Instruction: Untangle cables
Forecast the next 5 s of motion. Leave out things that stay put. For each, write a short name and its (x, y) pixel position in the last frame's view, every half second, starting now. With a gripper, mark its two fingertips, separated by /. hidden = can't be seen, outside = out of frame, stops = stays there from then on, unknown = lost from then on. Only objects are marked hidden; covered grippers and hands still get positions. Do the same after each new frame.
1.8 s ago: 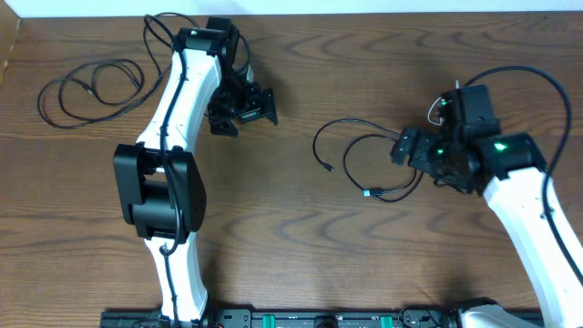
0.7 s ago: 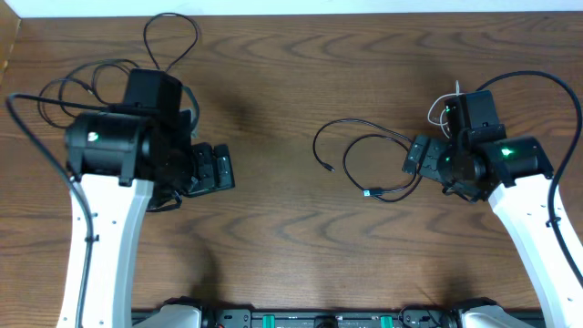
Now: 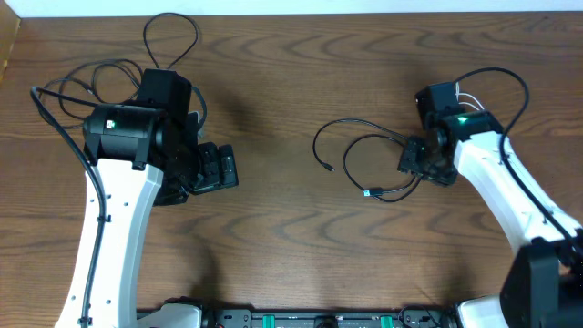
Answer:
short black cable: (373, 159) (373, 159) (373, 159) (372, 154) (363, 124) (352, 107) (338, 142) (334, 148) (332, 146) (331, 146) (326, 146)
robot's right gripper: (405, 166)/(427, 174) (400, 165)/(420, 171) (402, 167)/(415, 170) (407, 173)/(408, 173) (386, 141)/(386, 141) (356, 94)/(356, 94) (338, 128)/(338, 128) (304, 146)/(344, 145) (375, 133)/(419, 139) (371, 152)/(394, 157) (372, 164)/(376, 165)

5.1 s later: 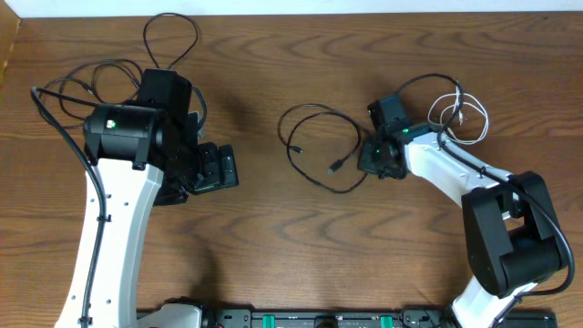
short black cable: (325, 146) (258, 185) (245, 193) (245, 193) (245, 193) (245, 193) (245, 193) (245, 193) (244, 191) (242, 185) (246, 164)
robot's left gripper: (183, 196)/(232, 181) (183, 196)/(232, 181) (183, 196)/(232, 181) (183, 196)/(232, 181) (199, 166)/(245, 150) (256, 185)/(299, 175) (283, 187)/(306, 182) (284, 181)/(300, 176) (282, 183)/(296, 178) (288, 179)/(289, 178) (289, 145)/(290, 145)
robot's right gripper: (368, 165)/(368, 165) (302, 188)/(302, 188) (312, 166)/(354, 170) (322, 175)/(365, 177) (388, 166)/(432, 177) stops

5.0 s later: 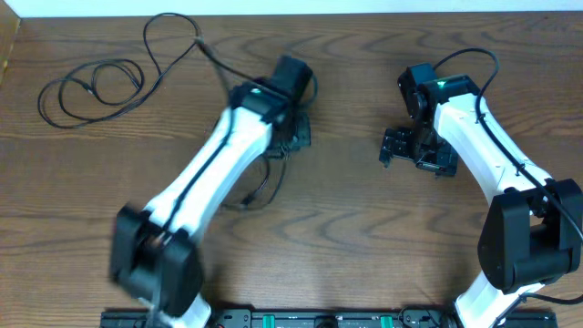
short black cable: (246, 164) (212, 157) (179, 150) (141, 170) (142, 179) (144, 180) (144, 180) (144, 180) (144, 179) (145, 161) (101, 159)
robot's left gripper: (289, 145)/(290, 145) (217, 78)/(219, 77) (147, 97)/(149, 96) (64, 145)/(65, 143) (94, 154)/(101, 139) (146, 173)/(159, 153) (168, 172)/(183, 155) (186, 167)/(198, 150) (191, 166)/(201, 152) (171, 139)/(171, 138) (27, 108)/(26, 106)
robot's right gripper: (389, 163)/(434, 174) (389, 162)/(433, 173) (388, 162)/(432, 173) (384, 163)/(428, 173) (382, 160)/(426, 170) (375, 161)/(419, 170) (363, 164)/(407, 170) stops

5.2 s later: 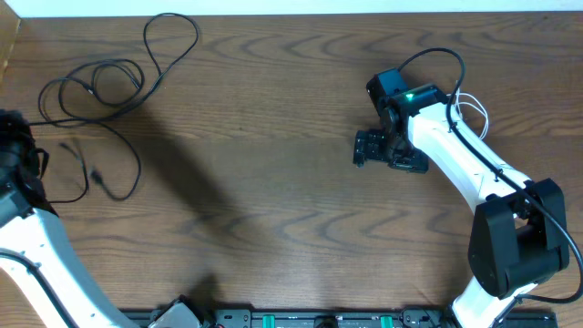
short black cable: (80, 160) (126, 127) (189, 64) (176, 133) (142, 154) (108, 171) (97, 176) (97, 176) (97, 176) (92, 176) (85, 176)
robot's left gripper: (13, 122)/(12, 120) (79, 68)/(79, 66) outside (146, 68)/(147, 67) (72, 110)/(73, 108) (30, 184)/(23, 151) (91, 191)/(96, 161) (119, 185)/(138, 163) (122, 178)/(143, 162) (135, 181)/(154, 167) (139, 170)/(140, 169)
robot's right gripper: (361, 161)/(405, 168) (355, 159)/(398, 166) (340, 161)/(383, 165) (341, 162)/(384, 166) (342, 164)/(385, 168) (342, 164)/(385, 168) (342, 164)/(385, 168) (336, 168)/(380, 170) (333, 168)/(376, 170) (335, 173)/(378, 174) (334, 173)/(378, 174)

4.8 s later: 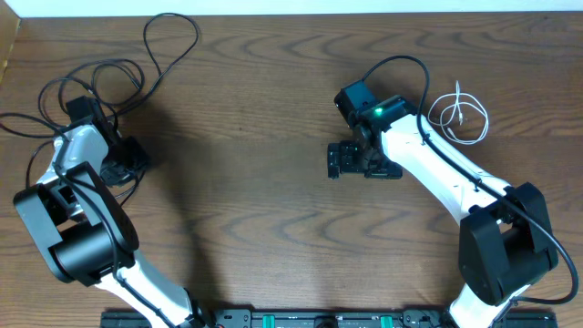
short black cable: (88, 176) (79, 176) (68, 179) (67, 182) stops
robot's left gripper: (135, 177)/(144, 169) (121, 170)/(123, 169) (78, 161)/(79, 160) (105, 152)/(118, 139) (122, 163)/(139, 153) (130, 166)/(133, 165) (105, 150)/(106, 149) (51, 167)/(70, 144) (79, 206)/(97, 180) (100, 189)/(112, 173) (114, 167)/(114, 166)

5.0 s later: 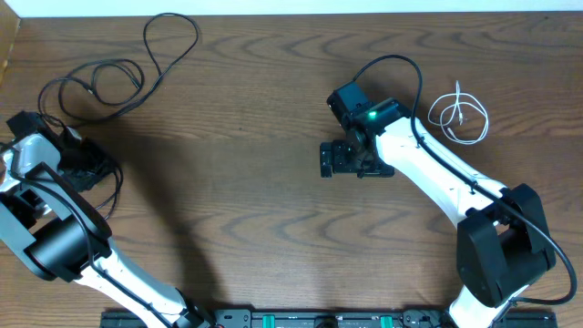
short black cable: (66, 186) (71, 184) (75, 183) (76, 184) (77, 184) (81, 187) (92, 177) (118, 151) (114, 154) stops
robot's left gripper: (114, 167)/(114, 166) (133, 141)/(134, 140) (97, 164)/(104, 151) (26, 237)/(31, 193) (51, 252)/(54, 222) (55, 239)/(56, 232) (60, 204)/(60, 202) (88, 174)/(88, 172) (16, 188)/(16, 185) (83, 163)/(89, 140) (155, 134)/(180, 116)
robot's right gripper: (326, 171)/(369, 171) (326, 170)/(369, 171) (320, 175)/(362, 174) (315, 174)/(358, 172) (315, 174)/(358, 172) (315, 174)/(357, 172) (311, 177)/(354, 174) (310, 181)/(353, 177) (308, 183)/(351, 178) stops

